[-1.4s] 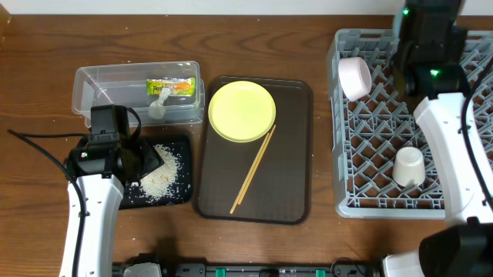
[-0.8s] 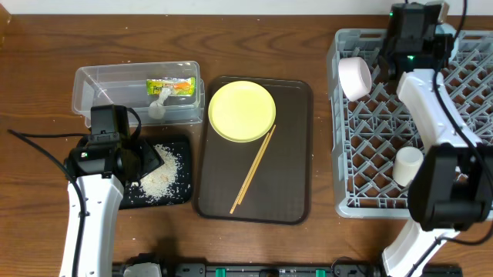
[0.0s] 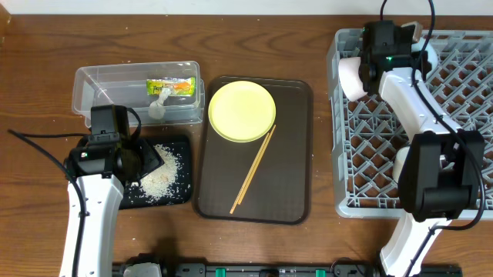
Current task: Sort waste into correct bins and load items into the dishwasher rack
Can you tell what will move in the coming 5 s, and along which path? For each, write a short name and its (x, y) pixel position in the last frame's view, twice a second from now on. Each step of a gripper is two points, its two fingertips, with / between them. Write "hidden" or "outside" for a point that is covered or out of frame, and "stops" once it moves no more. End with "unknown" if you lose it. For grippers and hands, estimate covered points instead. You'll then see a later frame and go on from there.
light blue bowl: (418, 57) (408, 63) (398, 70) (394, 72) (394, 72) (394, 72) hidden (394, 72) stops
yellow plate: (242, 112) (242, 112) (242, 112) (242, 112) (242, 113) (261, 90) (353, 69) (403, 95) (392, 109) (380, 119) (382, 119)
robot's right gripper: (429, 68)/(429, 68) (392, 76)/(411, 76) (318, 78)/(336, 78) (268, 104)/(283, 102) (272, 109)/(273, 109) (290, 88)/(290, 88) (403, 61)/(403, 61) (450, 83)/(450, 83) (429, 91)/(429, 91) (384, 97)/(394, 97) (374, 87)/(396, 87)

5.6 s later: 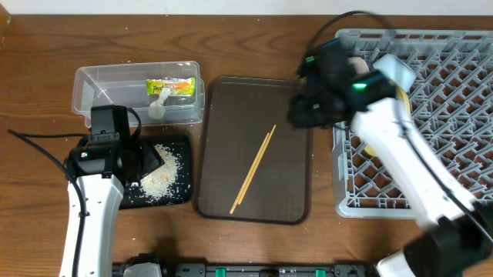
wooden chopstick: (257, 165) (257, 165) (257, 165) (257, 165) (263, 165) (277, 167) (313, 154) (354, 138) (353, 148) (352, 157) (353, 158)
robot's right gripper: (286, 118)/(303, 117) (261, 158)/(267, 157) (259, 160)/(265, 160) (258, 159)/(264, 159) (260, 162)/(267, 162) (277, 162)/(277, 162) (296, 145)/(296, 145) (353, 128)/(353, 128) (357, 137)/(357, 137) (351, 136)/(358, 136) (300, 114)/(314, 111)

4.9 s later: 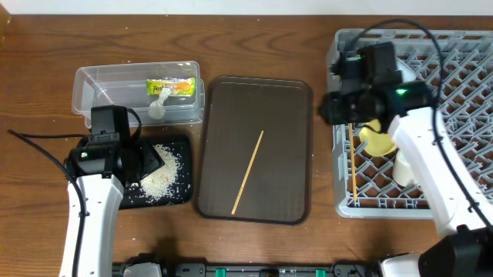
wooden chopstick: (248, 172) (248, 172) (248, 172) (249, 172) (249, 172) (250, 172) (264, 168) (281, 163) (338, 146) (362, 149) (355, 157)
robot's right gripper: (314, 110)/(327, 108) (253, 150)/(268, 146) (244, 176)/(258, 173) (248, 176)/(259, 174) (244, 169)/(256, 167) (247, 171)/(256, 170) (259, 174)/(261, 174) (277, 167)/(277, 167) (339, 139)/(339, 139) (359, 144)/(361, 144) (354, 136)/(366, 137)

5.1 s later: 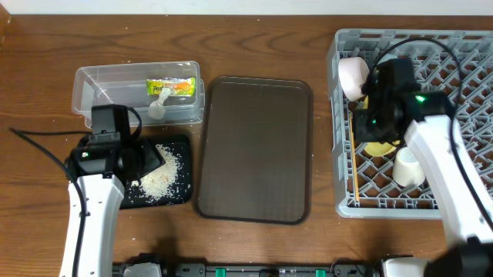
robot's left gripper: (133, 169)/(157, 155) (165, 171)/(191, 169) (156, 172)/(184, 172) (143, 170)/(185, 172) (143, 170)/(185, 172) (143, 171)/(186, 172) (143, 171)/(186, 172) (143, 171)/(186, 172) (143, 171)/(186, 172) (142, 174)/(185, 175) (136, 169)/(177, 167)
robot's right gripper: (355, 128)/(368, 129) (339, 118)/(370, 119) (344, 140)/(384, 141) (352, 166)/(393, 167) (352, 175)/(392, 177) (366, 157)/(412, 155) (370, 150)/(416, 150) (363, 157)/(406, 156) stops

